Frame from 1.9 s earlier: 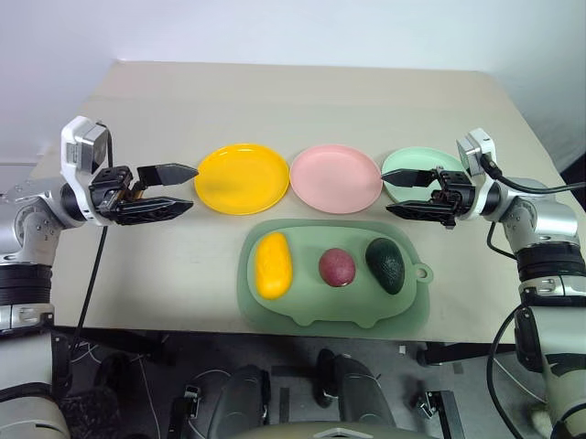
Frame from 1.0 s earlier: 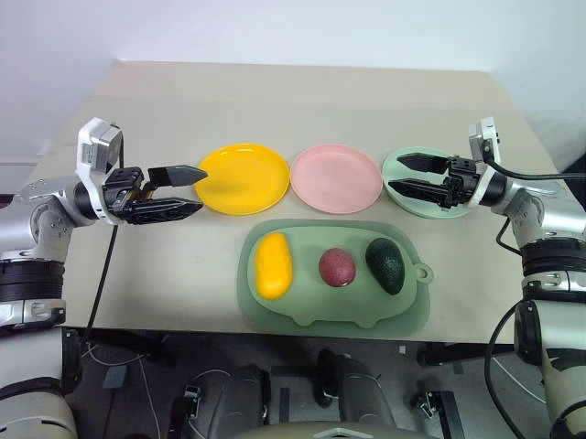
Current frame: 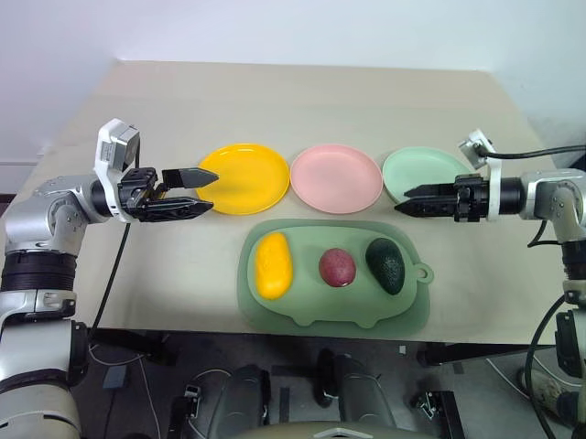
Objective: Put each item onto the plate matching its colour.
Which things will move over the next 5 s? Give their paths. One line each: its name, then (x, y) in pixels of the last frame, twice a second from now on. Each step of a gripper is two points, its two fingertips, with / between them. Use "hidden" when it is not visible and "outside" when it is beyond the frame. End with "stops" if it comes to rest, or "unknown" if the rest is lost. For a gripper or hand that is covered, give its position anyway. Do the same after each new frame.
dark green avocado: (385, 265) (385, 265) (385, 265) (385, 265) (385, 266) (384, 263) (361, 237) (363, 236) (370, 239) (367, 242) (366, 243)
right gripper: (403, 194)/(394, 208) (400, 213)/(387, 220) (390, 234)/(375, 242) (391, 236)/(375, 242) (386, 251)/(368, 254) (383, 262)/(365, 267) (387, 253)/(375, 258) (386, 248)/(371, 257) (382, 245)/(359, 258) (371, 237)/(348, 248) (365, 233)/(343, 243)

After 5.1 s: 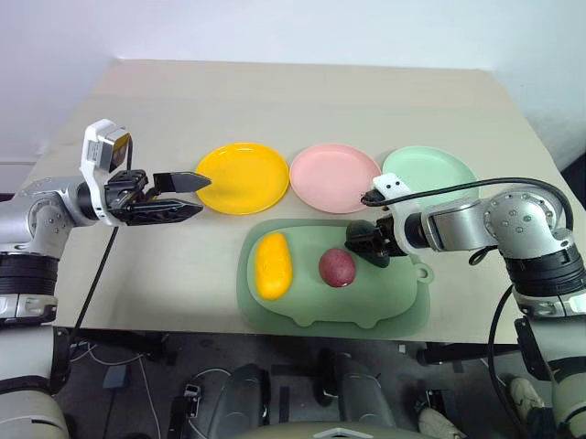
dark green avocado: (367, 243) (377, 216) (418, 160) (419, 166) (421, 173) stops
reddish-purple passion fruit: (337, 267) (337, 267) (333, 267) (333, 267) (333, 267) (333, 267) (333, 267) (332, 275) (333, 275) (325, 267) (329, 258)
right gripper: (365, 233)/(344, 244) (374, 209)/(354, 217) (416, 155)/(396, 159) (398, 165)/(380, 168) (381, 175)/(364, 176) (362, 198)/(344, 205) (344, 225)/(326, 244) (331, 251)/(312, 280) (334, 256)/(317, 289) (334, 256)/(317, 289) (333, 246)/(315, 278)

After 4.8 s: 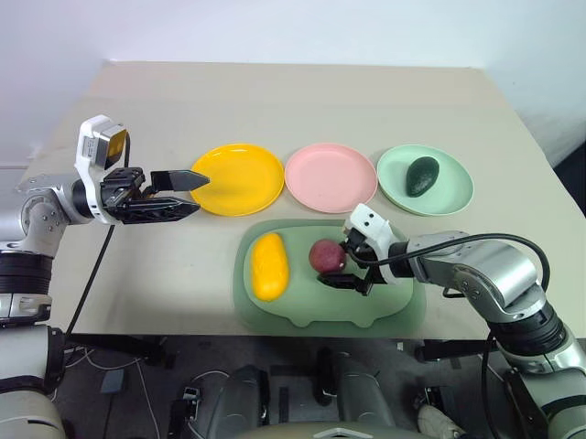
reddish-purple passion fruit: (328, 257) (330, 260) (324, 262) (330, 230) (337, 198) (339, 180) (339, 181) (343, 173) (345, 184) stops
left gripper: (210, 180)/(201, 207) (209, 180)/(200, 207) (209, 180)/(200, 207) (209, 180)/(200, 206) (209, 179)/(200, 205) (209, 180)/(200, 206) (211, 182)/(201, 209) (214, 180)/(204, 207) (217, 181)/(207, 207) (224, 184)/(220, 213) (230, 194)/(237, 221)
right gripper: (334, 246)/(317, 278) (332, 246)/(313, 277) (329, 244)/(309, 274) (336, 215)/(317, 237) (344, 187)/(324, 200) (346, 170)/(325, 180) (345, 169)/(320, 179) (364, 149)/(344, 162) (378, 192)/(375, 222) (389, 209)/(390, 248) (392, 215)/(394, 255)

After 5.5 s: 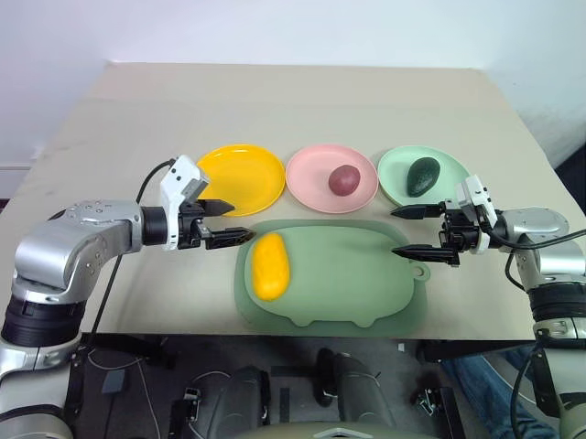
yellow mango: (269, 267) (273, 265) (273, 265) (274, 267) (275, 267) (271, 237) (233, 183) (214, 163) (219, 167) stops
left gripper: (235, 208)/(255, 232) (239, 222)/(265, 235) (252, 244)/(270, 249) (264, 253)/(283, 258) (269, 259)/(288, 264) (265, 235)/(283, 238) (229, 183)/(247, 186) (210, 163)/(227, 168) (215, 165)/(232, 170) (212, 172)/(224, 184) (204, 185)/(208, 208)
right gripper: (390, 213)/(391, 251) (387, 216)/(387, 252) (387, 219)/(386, 253) (387, 217)/(386, 252) (386, 217)/(385, 252) (385, 217)/(385, 251) (383, 216)/(382, 250) (381, 214)/(380, 249) (379, 215)/(378, 249) (375, 209)/(373, 243) (368, 199)/(365, 231)

